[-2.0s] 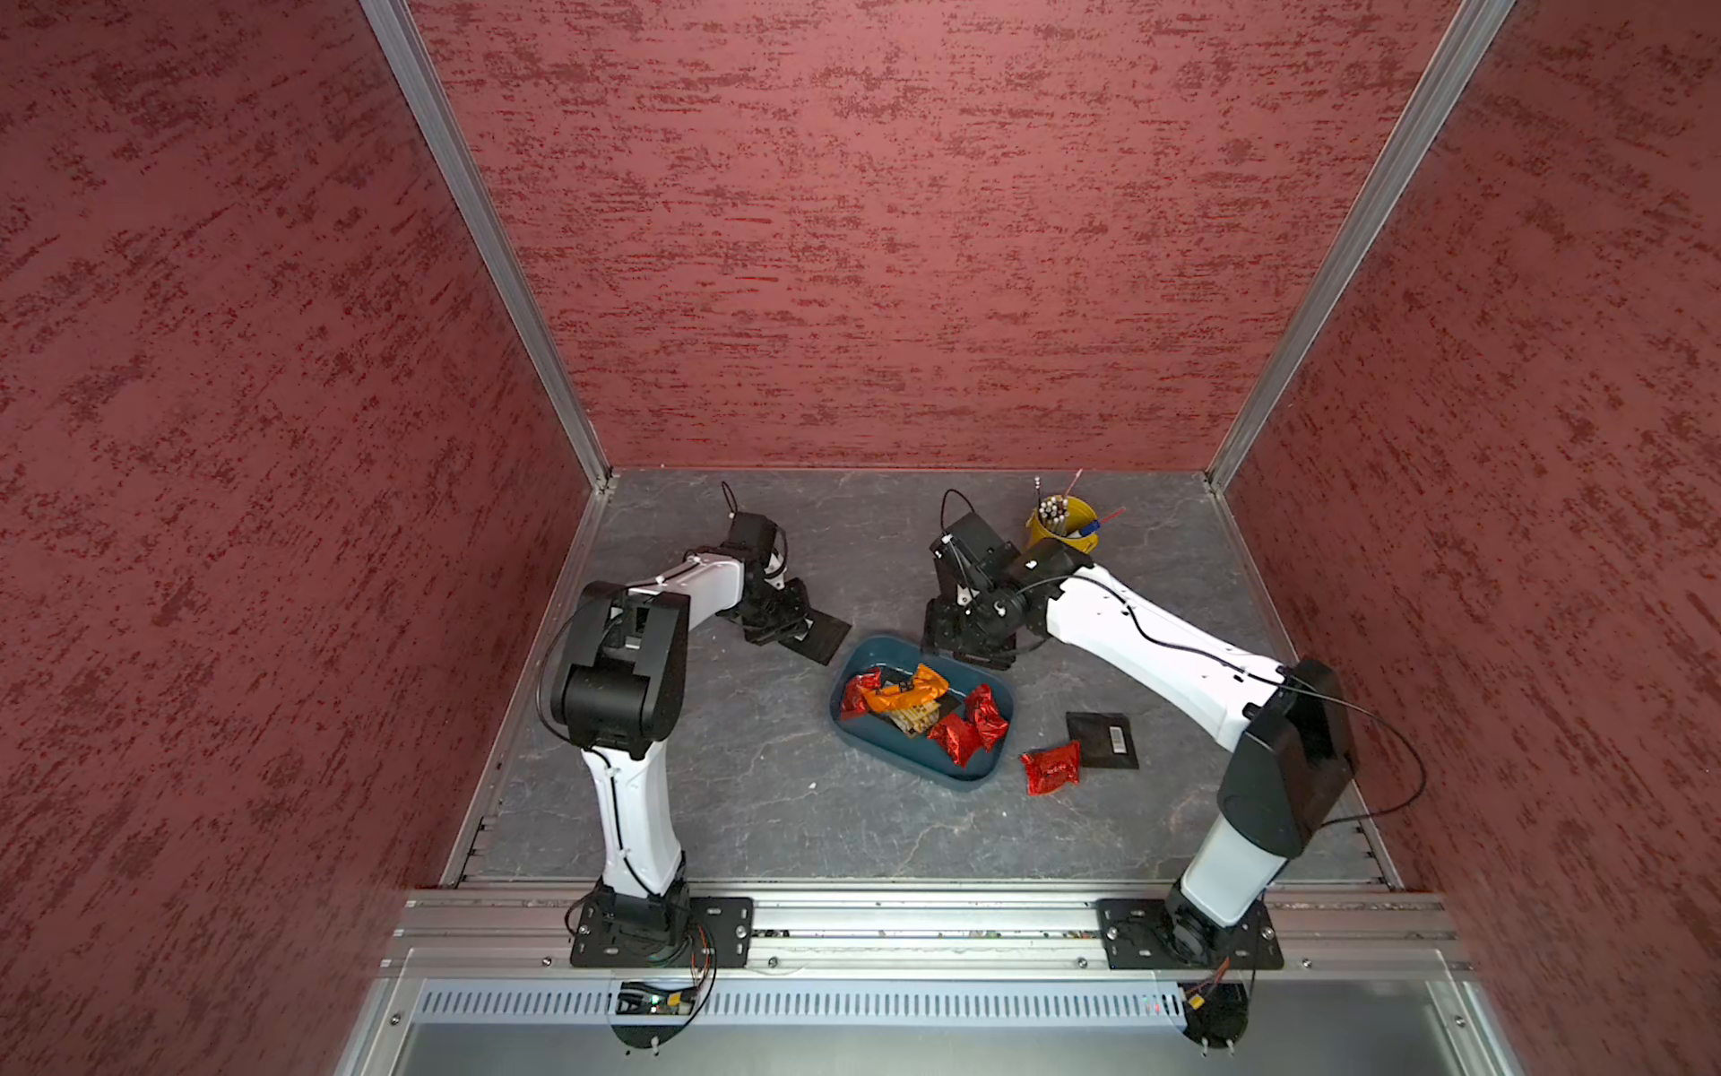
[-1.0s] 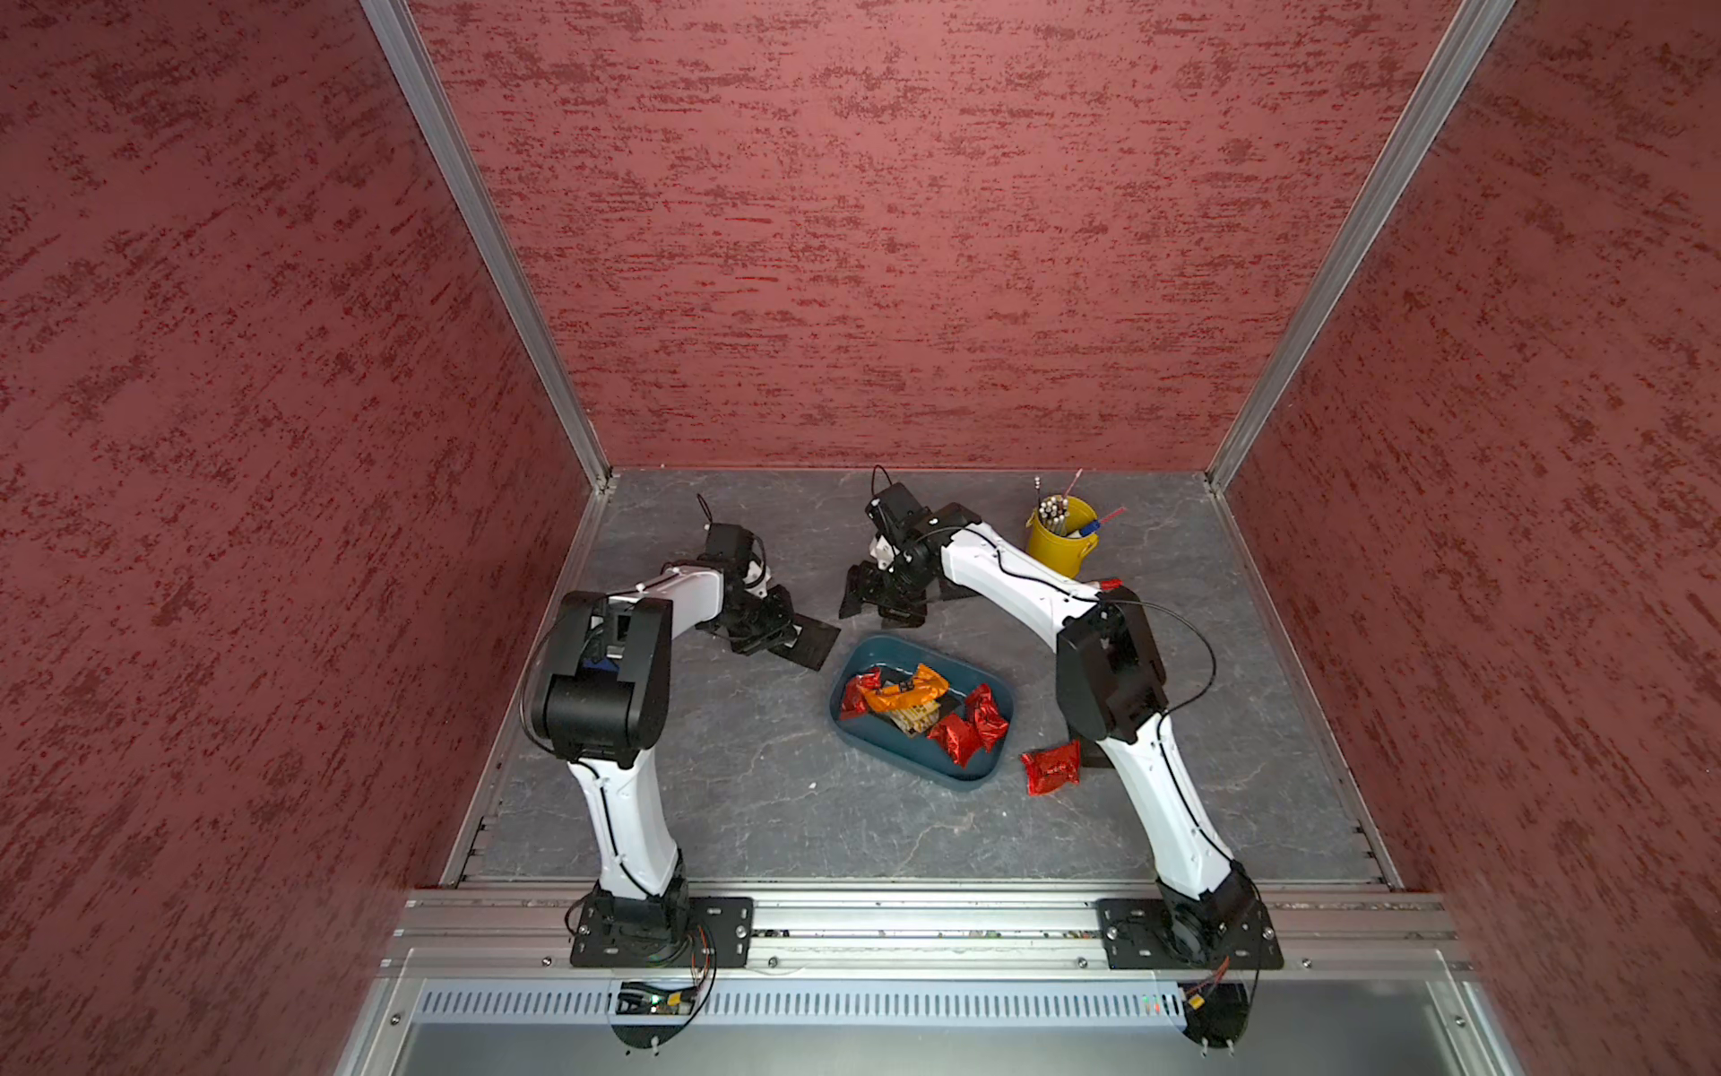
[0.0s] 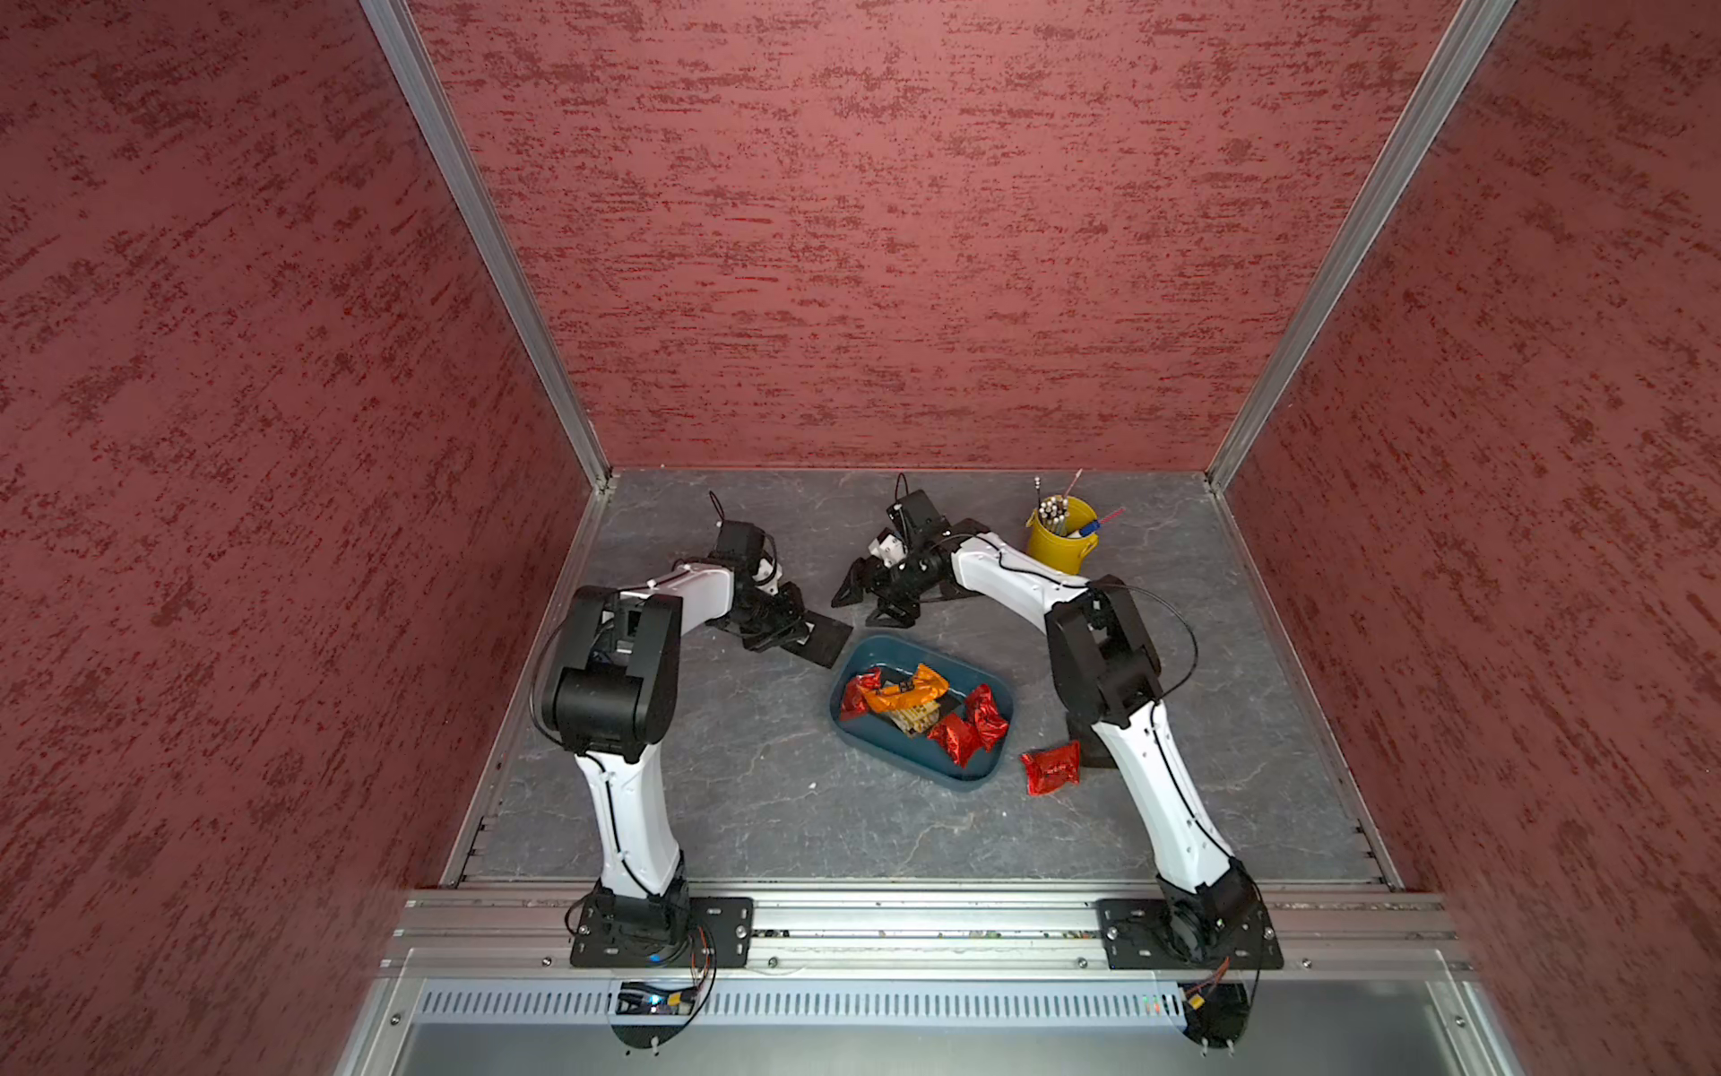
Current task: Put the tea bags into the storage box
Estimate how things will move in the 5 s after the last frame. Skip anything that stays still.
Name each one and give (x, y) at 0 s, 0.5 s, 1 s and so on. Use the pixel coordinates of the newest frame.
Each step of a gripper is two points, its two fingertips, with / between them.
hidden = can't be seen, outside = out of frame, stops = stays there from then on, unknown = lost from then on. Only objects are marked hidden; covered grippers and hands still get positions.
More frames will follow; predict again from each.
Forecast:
black tea bag: (817, 638) (817, 638) (817, 638) (820, 632) (849, 605) (888, 599) (929, 668) (945, 717) stops
robot's left gripper: (806, 634)/(808, 633) (808, 634)/(810, 633) (809, 634)/(811, 633) (811, 632)/(812, 632) (801, 584)/(802, 584) (797, 595)/(798, 594) (804, 601)/(806, 600) (815, 605)/(817, 604) (838, 588)/(842, 586) (849, 580)/(854, 578) (849, 581)/(854, 578)
robot's right gripper: (834, 603)/(868, 622) (814, 605)/(843, 627) (824, 617)/(839, 629) (834, 622)/(837, 624) (855, 577)/(858, 580) (904, 586)/(907, 588) (943, 666)/(947, 669) (955, 674)/(987, 692) (962, 633)/(1002, 649) (952, 604)/(992, 617) (944, 567)/(979, 580)

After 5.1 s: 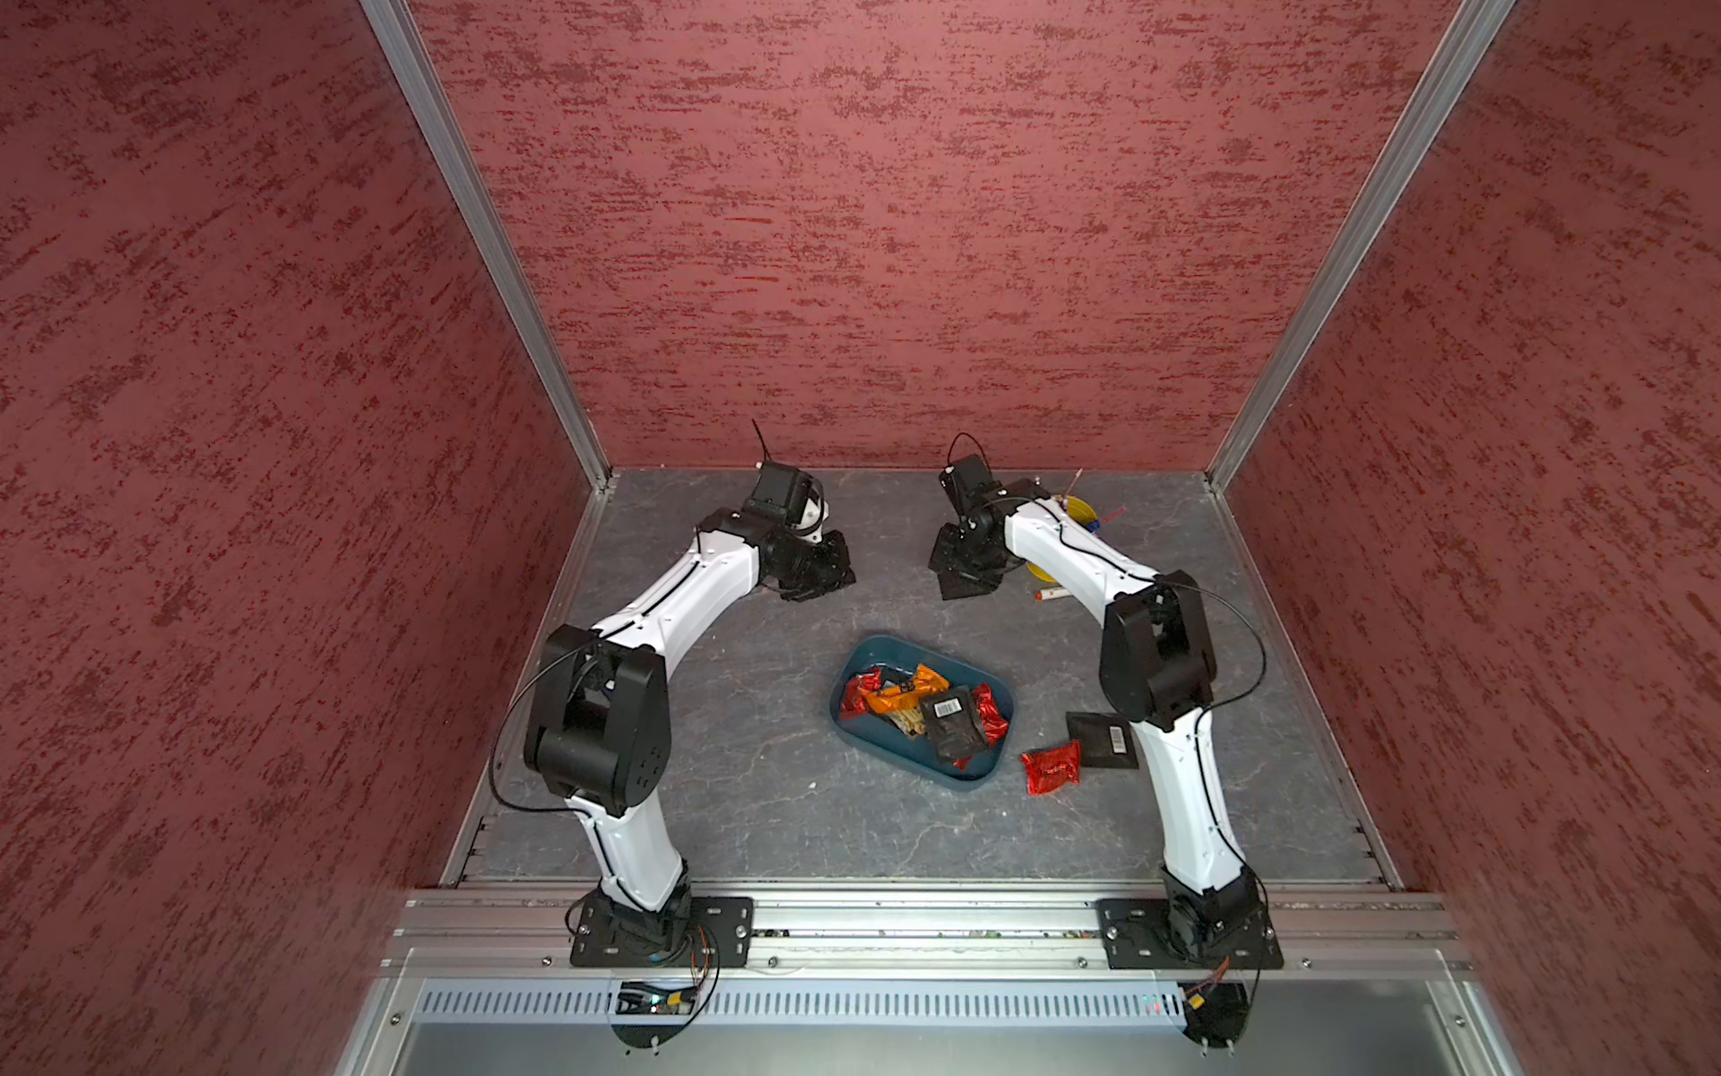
black tea bag: (960, 573) (960, 573) (959, 577) (955, 589) (950, 601) stops
robot's left gripper: (849, 581)/(854, 579) (848, 591)/(853, 589) (848, 591)/(853, 588) (853, 595)/(868, 589) (885, 617)/(907, 608) (902, 613)/(922, 604) (909, 599)/(929, 590) stops
robot's right gripper: (942, 565)/(976, 578) (945, 564)/(976, 578) (945, 570)/(973, 584) (940, 590)/(969, 603) (936, 597)/(964, 609) stops

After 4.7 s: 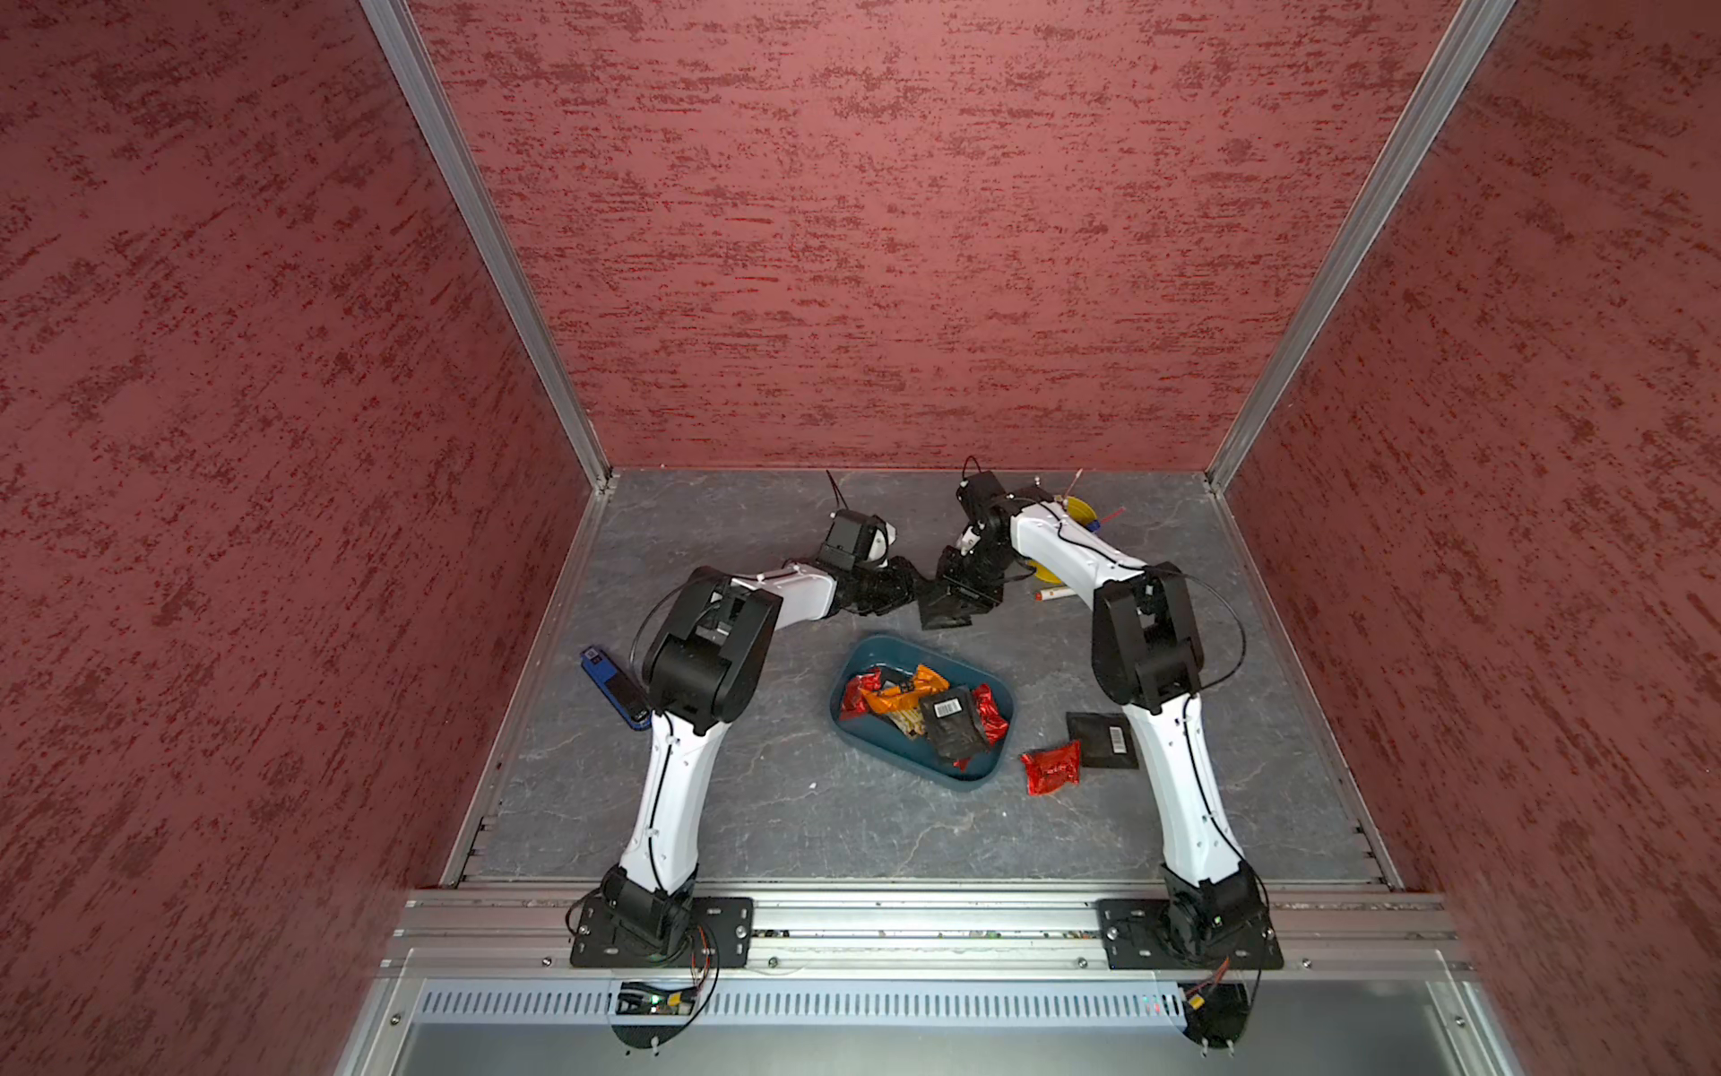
black tea bag: (944, 605) (944, 605) (944, 605) (946, 609) (944, 604) (937, 581) (908, 634) (903, 667) (912, 678) stops
robot's left gripper: (916, 597)/(932, 590) (917, 595)/(934, 588) (922, 592)/(938, 584) (931, 593)/(932, 592) (937, 593)/(938, 592) (938, 558)/(939, 558) (900, 600)/(901, 600) (900, 649)/(901, 648) (898, 658)/(904, 655) (872, 661)/(905, 650) (853, 639)/(889, 627)
robot's right gripper: (929, 601)/(954, 613) (929, 601)/(954, 613) (929, 601)/(954, 613) (926, 599)/(955, 614) (934, 581)/(968, 597) (970, 579)/(1009, 596) (1023, 660)/(1067, 679) (1037, 688)/(1083, 709) (1043, 722)/(1091, 746) (1033, 734)/(1081, 761) (1027, 743)/(1072, 769)

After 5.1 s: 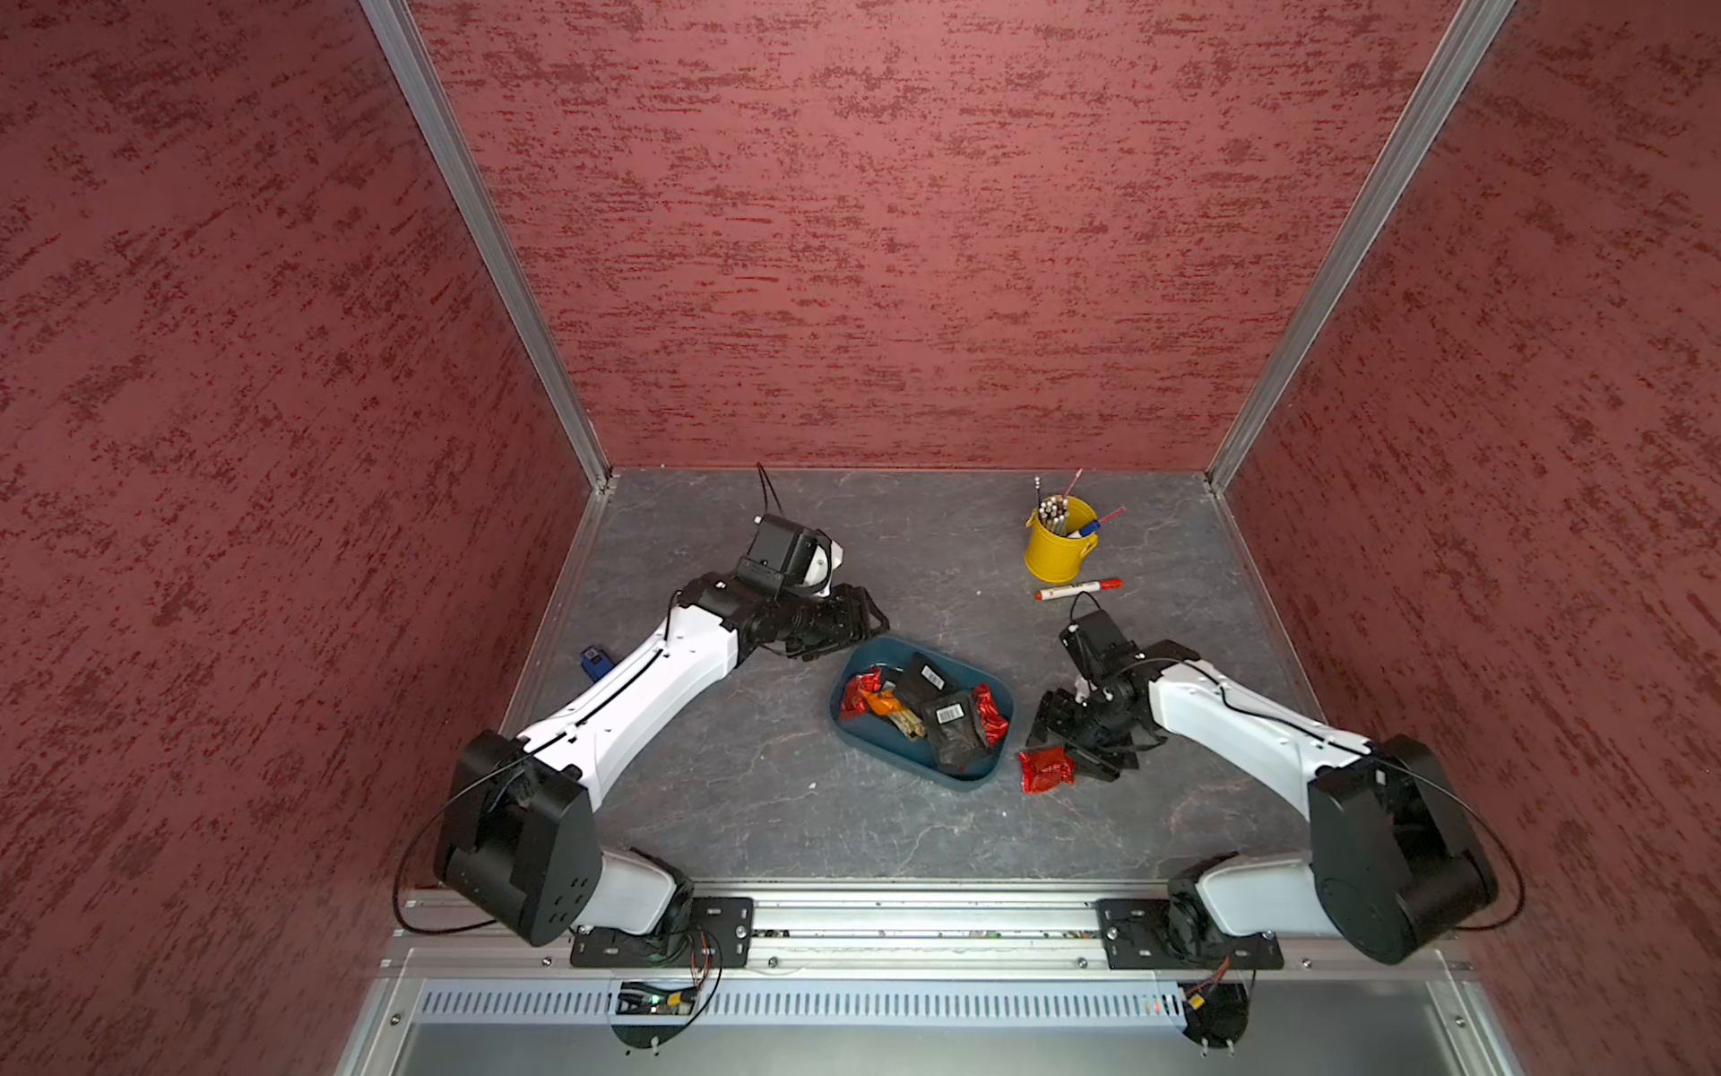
red tea bag: (1046, 767) (1046, 769) (1049, 756) (1006, 727) (922, 706) (910, 718) (913, 732) stops
robot's left gripper: (852, 638)/(887, 626) (845, 638)/(880, 625) (842, 638)/(877, 624) (829, 633)/(863, 619) (815, 639)/(849, 624) (814, 643)/(847, 628) (814, 645)/(847, 629) (820, 645)/(854, 630) (885, 636)/(920, 626) (971, 647)/(1009, 644) (1015, 637)/(1051, 634)
robot's right gripper: (1027, 745)/(1071, 770) (1029, 757)/(1067, 778) (1041, 748)/(1070, 764) (1030, 706)/(1060, 721) (922, 694)/(949, 706) (905, 708)/(933, 722) (909, 711)/(949, 731) (994, 660)/(1039, 691) (1095, 695)/(1136, 737) (1105, 695)/(1137, 728) (1121, 722)/(1122, 723)

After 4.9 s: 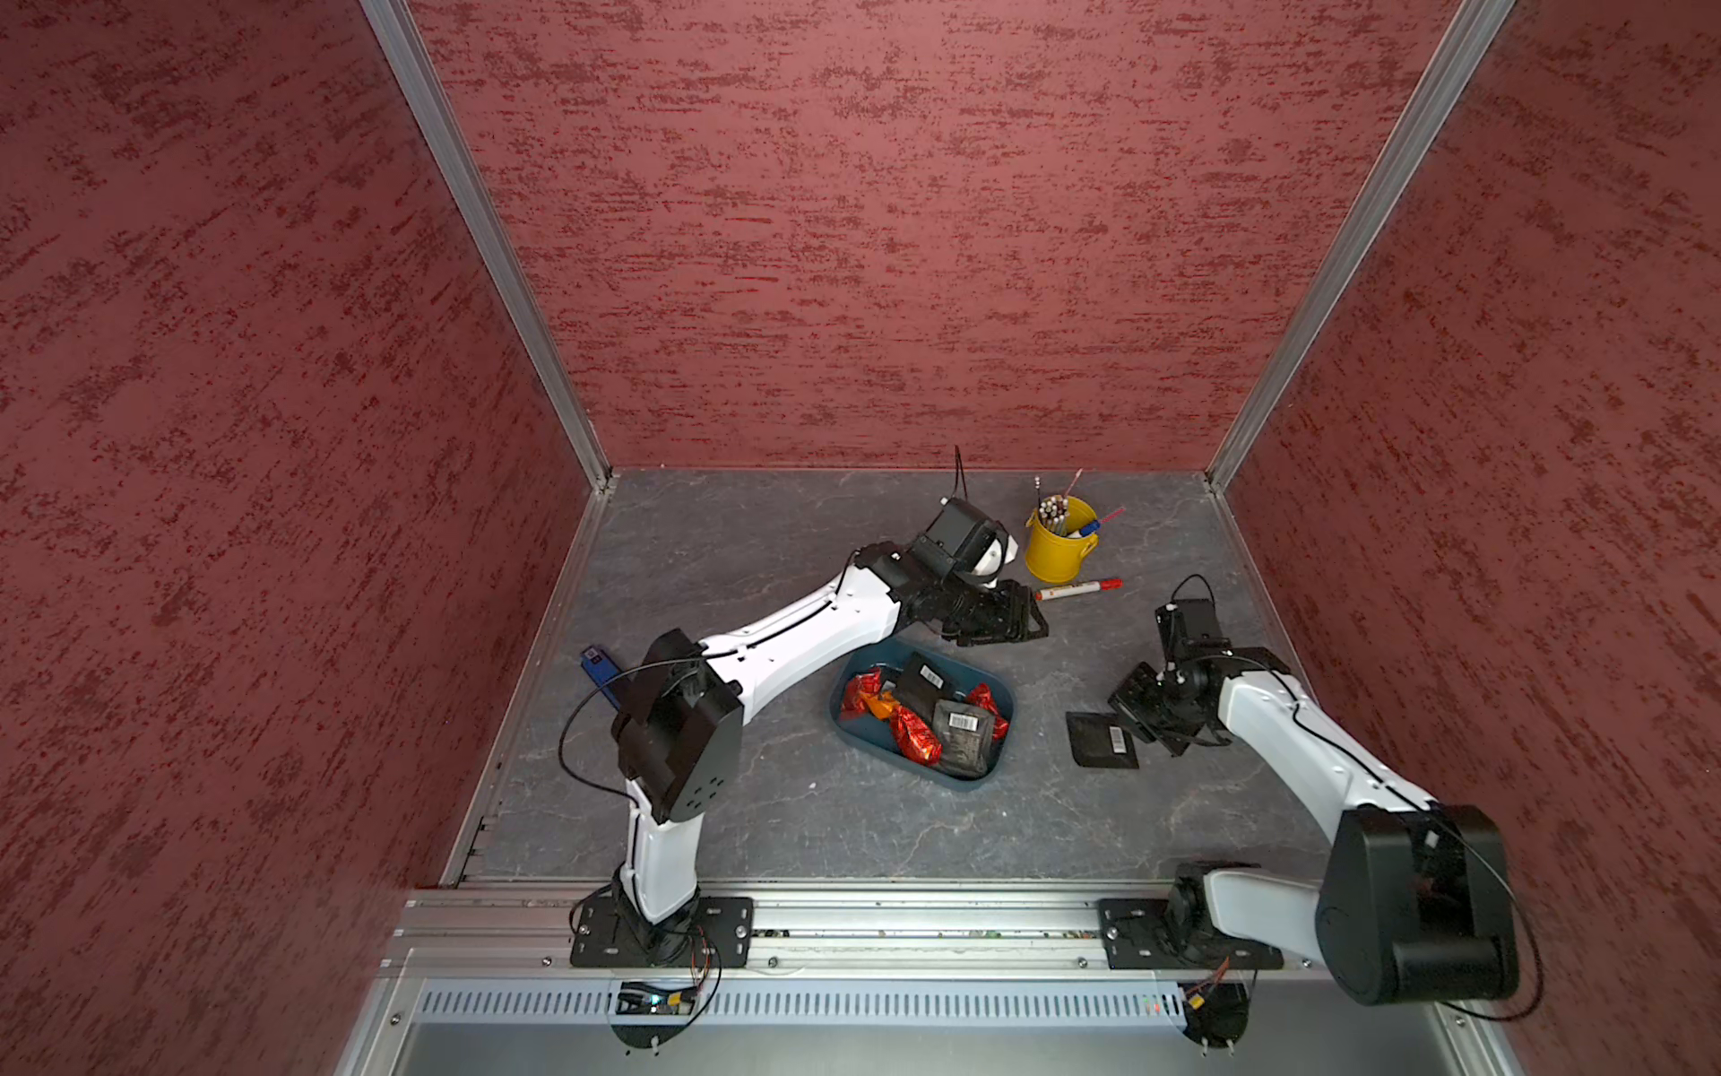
black tea bag: (1102, 740) (1102, 740) (1100, 736) (1093, 727) (1088, 717) (1082, 713) (1076, 708) stops
robot's left gripper: (1011, 636)/(1047, 633) (1031, 645)/(1067, 641) (1045, 657)/(1079, 653) (1049, 678)/(1083, 675) (1052, 681)/(1086, 678) (1046, 686)/(1078, 684) (1045, 688)/(1075, 686) (1049, 690)/(1079, 688) (1042, 686)/(1072, 686) (1037, 680)/(1067, 679) (1048, 691)/(1079, 691)
robot's right gripper: (1120, 721)/(1121, 722) (1127, 752)/(1128, 753) (1128, 760)/(1129, 761) (1121, 749)/(1122, 750) (1114, 741)/(1115, 742) (1108, 734)/(1109, 735) (1105, 732)/(1106, 733) stops

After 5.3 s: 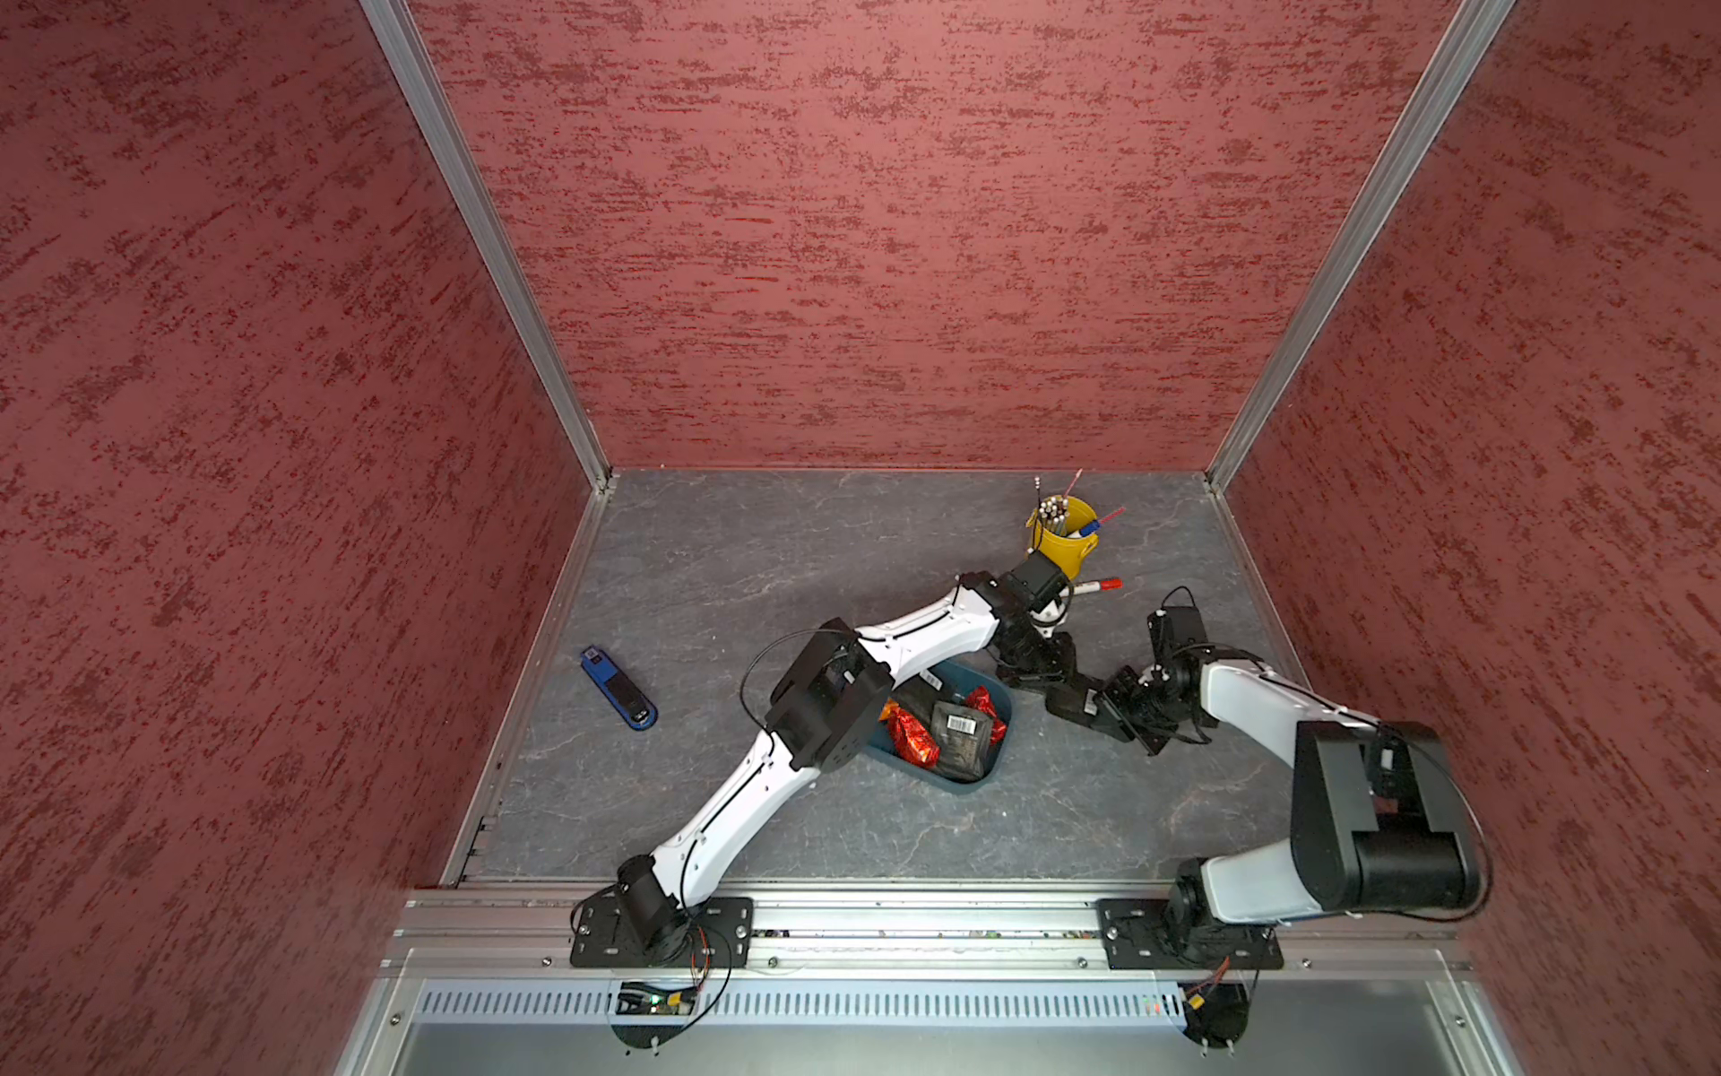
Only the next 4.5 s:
black tea bag: (1076, 699) (1078, 693) (1078, 691) (1019, 684) (955, 680) (926, 679) stops
robot's left gripper: (1053, 692)/(1080, 691) (1060, 696)/(1074, 696) (1065, 688)/(1067, 688) (1056, 647)/(1058, 646) (942, 673)/(944, 672) (920, 682)/(922, 682) (885, 694)/(925, 673) (831, 654)/(880, 629) (719, 634)/(783, 625) (664, 615)/(730, 604)
robot's right gripper: (1095, 724)/(1095, 725) (1093, 724)/(1094, 725) (1113, 688)/(1114, 689) (1125, 678)/(1126, 679) (1122, 681)/(1123, 682) (1122, 683)/(1123, 684) (1120, 680)/(1121, 681) (1111, 661)/(1134, 685) (1137, 642)/(1194, 689) (1156, 628)/(1216, 668)

